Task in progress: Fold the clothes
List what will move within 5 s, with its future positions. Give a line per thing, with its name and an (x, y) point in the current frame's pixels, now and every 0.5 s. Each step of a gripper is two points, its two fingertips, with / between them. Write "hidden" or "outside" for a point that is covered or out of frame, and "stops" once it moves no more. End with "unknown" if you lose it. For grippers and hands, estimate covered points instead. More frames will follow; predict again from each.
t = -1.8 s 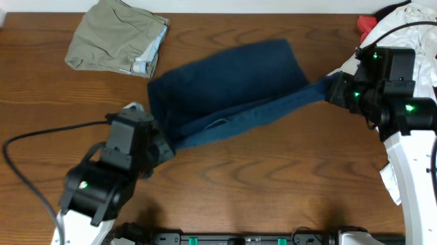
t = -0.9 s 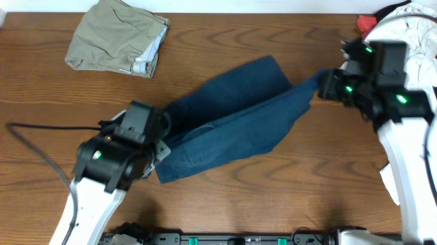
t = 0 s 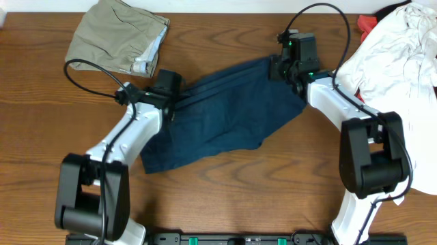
navy blue shorts: (222, 114) (216, 114) (210, 114) (223, 115) (236, 117) (240, 117) stops
left gripper: (176, 97)/(179, 101) (157, 98)/(160, 102) (139, 99)/(141, 103) (141, 99)/(145, 105) (153, 100)/(155, 109) (170, 98)/(171, 107) (187, 93)/(188, 100) (194, 91)/(195, 98) (190, 91)/(191, 99) (173, 93)/(173, 107) (164, 103)/(164, 120)
right gripper: (272, 69)/(272, 65) (270, 83)/(270, 78) (268, 97)/(268, 91) (290, 101)/(290, 94) (304, 93)/(304, 87) (293, 89)/(293, 83) (270, 93)/(269, 86) (259, 88)/(259, 82) (259, 81)/(258, 75) (261, 84)/(260, 78) (262, 91)/(260, 84)

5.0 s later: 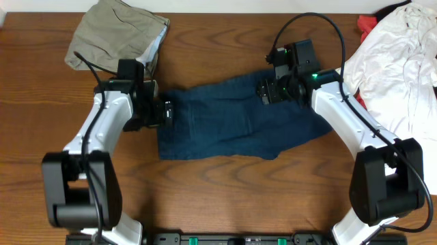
navy blue shorts: (242, 117) (242, 117) (244, 116) (233, 113) (222, 109) (213, 110) (213, 110) (213, 108) (215, 110) (210, 112) (209, 109)
left gripper: (164, 103)/(164, 120) (174, 110)/(174, 124) (177, 113)/(177, 118) (167, 103)/(167, 108) (157, 93)/(157, 97) (152, 97)/(152, 102) (152, 95)/(152, 100) (154, 84)/(154, 88) (160, 87)/(159, 92) (156, 87)/(155, 92) (159, 79)/(158, 84)
right gripper: (262, 91)/(260, 84) (267, 91)/(266, 84) (268, 90)/(266, 83) (270, 91)/(269, 85) (272, 93)/(271, 86) (271, 96)/(269, 90) (268, 108)/(267, 102) (268, 127)/(268, 120) (266, 112)/(266, 105) (286, 103)/(285, 97) (281, 102)/(280, 95)

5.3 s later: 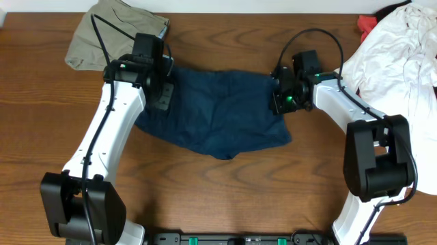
navy blue shorts: (212, 110) (213, 102) (227, 104) (242, 106) (249, 106) (251, 105) (249, 104) (245, 101) (241, 97) (237, 94) (241, 86)
left gripper: (167, 80)/(165, 85) (172, 69)/(171, 73) (214, 69)/(212, 74) (262, 88)/(260, 92) (275, 102)/(270, 108) (261, 108)/(254, 116) (230, 113)/(225, 124) (237, 116)/(231, 127) (253, 118)/(245, 129) (266, 119)/(257, 129) (266, 110)/(260, 116)
right gripper: (274, 103)/(273, 97) (274, 106)/(272, 99) (273, 107)/(272, 100) (280, 106)/(279, 97) (299, 90)/(298, 83) (313, 75)/(314, 71) stops

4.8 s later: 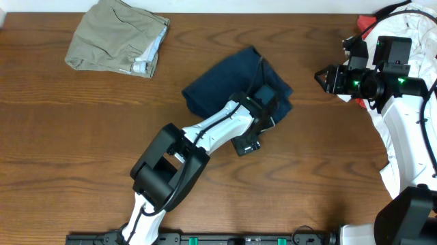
navy blue shorts: (238, 93) (243, 79) (233, 69) (218, 61) (202, 54) (170, 23) (99, 11) (107, 7) (117, 10) (146, 6) (145, 7)
left gripper: (266, 117)/(259, 125) (265, 102)/(261, 106) (248, 82)/(246, 85) (224, 59)/(226, 62) (201, 37)/(205, 39) (155, 9)/(159, 10) (81, 3)/(86, 3) (96, 0)/(100, 1) (102, 1)/(106, 3) (117, 0)/(121, 2) (114, 0)/(118, 2)
right gripper: (315, 77)/(315, 73) (315, 77)/(315, 73) (315, 77)/(315, 73) (315, 77)/(315, 73) (315, 77)/(315, 73) (315, 79)/(315, 76) (312, 93)/(313, 90) stops

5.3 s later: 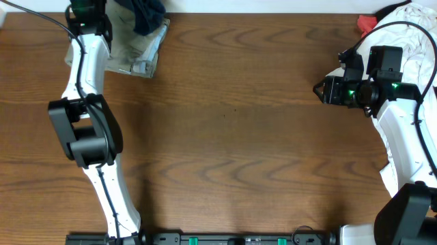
navy blue shorts: (137, 8) (127, 22) (121, 32) (118, 34) (117, 36) (117, 36) stops
left gripper: (106, 0)/(111, 2) (95, 9)/(100, 19) (81, 12)/(87, 25) (64, 3)/(70, 12) (101, 7)/(103, 21) (130, 13)/(130, 31) (130, 15)/(130, 34) (133, 40)/(133, 55) (131, 40)/(131, 56) (106, 40)/(107, 54) (81, 39)/(84, 52)
right gripper: (313, 91)/(313, 87) (311, 90)/(312, 87) (310, 89)/(311, 86) (311, 88)/(311, 84) (311, 88)/(311, 85) (311, 89)/(311, 86) (311, 90)/(311, 86) (311, 90)/(311, 86) (311, 90)/(311, 86) (311, 88)/(312, 84) (313, 83)/(318, 79)

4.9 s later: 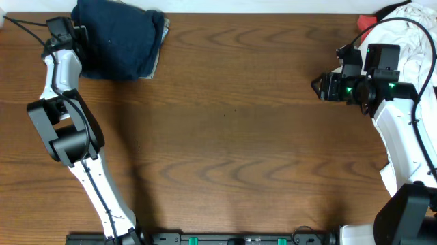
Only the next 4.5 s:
left gripper: (83, 42)/(85, 54) (74, 25)/(79, 41) (65, 9)/(73, 27) (63, 5)/(72, 24) stops
right gripper: (311, 86)/(312, 82) (321, 73)/(343, 64) (331, 61)/(375, 46) (339, 68)/(391, 49) (327, 92)/(378, 70) (306, 129)/(351, 110) (301, 144)/(344, 131) (306, 143)/(349, 136) stops

